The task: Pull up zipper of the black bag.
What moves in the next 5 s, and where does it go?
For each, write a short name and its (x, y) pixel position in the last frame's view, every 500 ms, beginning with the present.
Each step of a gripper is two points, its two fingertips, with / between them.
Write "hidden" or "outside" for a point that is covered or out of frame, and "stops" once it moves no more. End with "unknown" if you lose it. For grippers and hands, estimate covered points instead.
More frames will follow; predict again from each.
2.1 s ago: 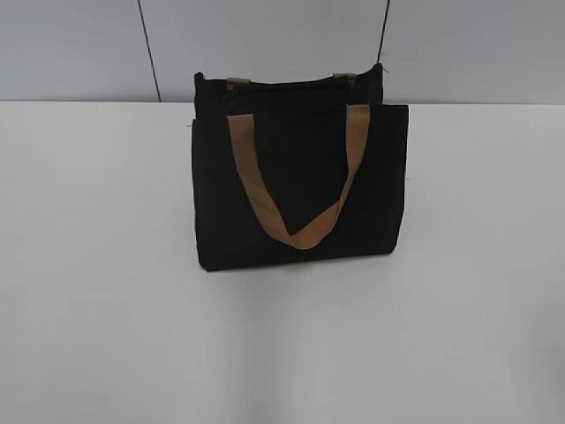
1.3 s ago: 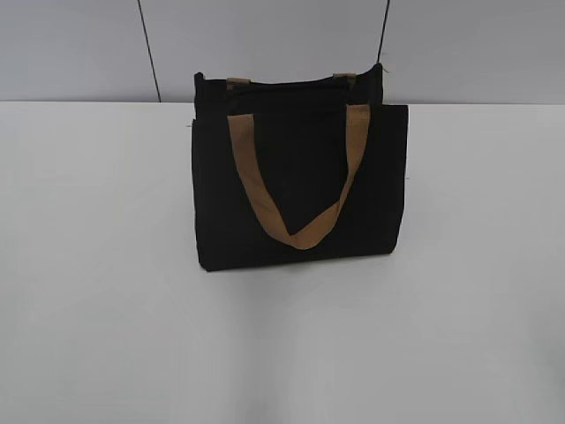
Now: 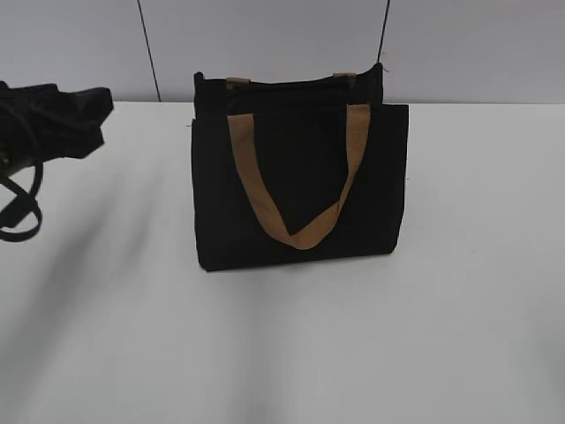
metal zipper pull with ring: hidden hidden hidden hidden hidden (185, 111) (189, 106) (197, 98) (198, 93) (197, 90) (198, 87)
robot's left gripper: (61, 95)/(106, 99) (138, 152)/(173, 161) (175, 183)/(199, 199) (197, 185)/(214, 197) (211, 177)/(225, 188) (220, 173)/(221, 174) (183, 119)/(185, 120) (165, 64)/(166, 66) (163, 49)/(164, 50) (169, 49)/(170, 49) (178, 50)/(180, 51)
robot's right gripper: outside outside outside outside outside outside outside outside outside (460, 210)/(488, 174) (251, 142)/(271, 114)

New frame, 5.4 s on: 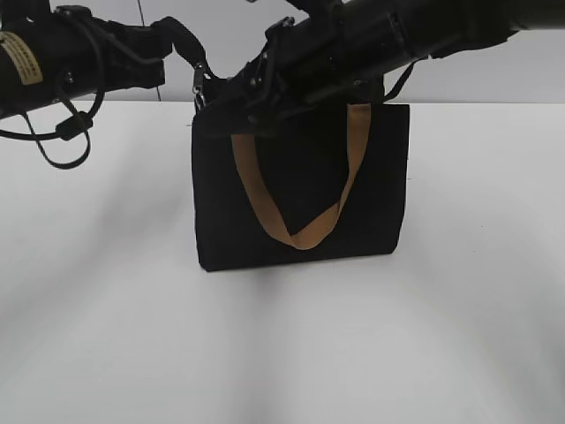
black tote bag with brown handles: (298, 170) (298, 170) (298, 169) (298, 169) (298, 170) (293, 170) (290, 169) (290, 170) (287, 172) stops
metal zipper pull with ring: (199, 85) (201, 77) (204, 68) (204, 62) (199, 64) (203, 69) (217, 71) (273, 77) (332, 84) (339, 92) (341, 94)
robot's left gripper: (166, 40)/(168, 40) (170, 42)/(172, 42) (165, 27)/(166, 27) (164, 30)/(166, 30) (140, 78)/(142, 79) (133, 91)/(135, 92) (119, 108)/(121, 109) (116, 112)/(118, 112) (110, 119)/(112, 120) (80, 144)/(123, 145) (24, 157)/(75, 160)
robot's right gripper: (199, 123)/(219, 99) (193, 118)/(217, 101) (192, 115)/(212, 103) (197, 86)/(210, 82) (195, 82)/(200, 81) (213, 77)/(216, 77) (243, 61)/(243, 61) (304, 74)/(304, 74) (371, 70)/(371, 70) (357, 89)/(383, 91) (408, 91)/(445, 83)

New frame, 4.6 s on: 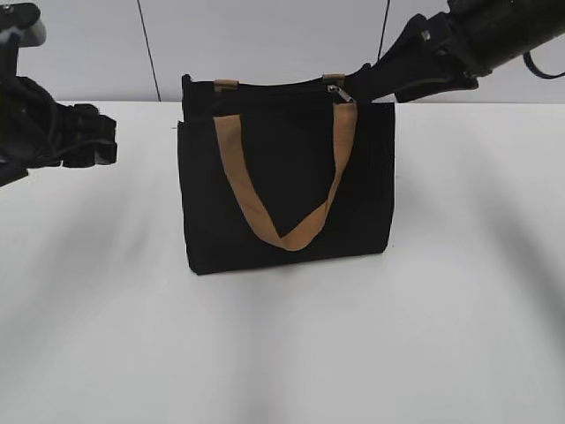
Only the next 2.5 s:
robot's left gripper: (70, 156)/(116, 156) outside/(51, 165) outside outside stops
robot's right gripper: (365, 90)/(393, 91) (421, 114)/(458, 104) (520, 272)/(559, 242) outside outside outside

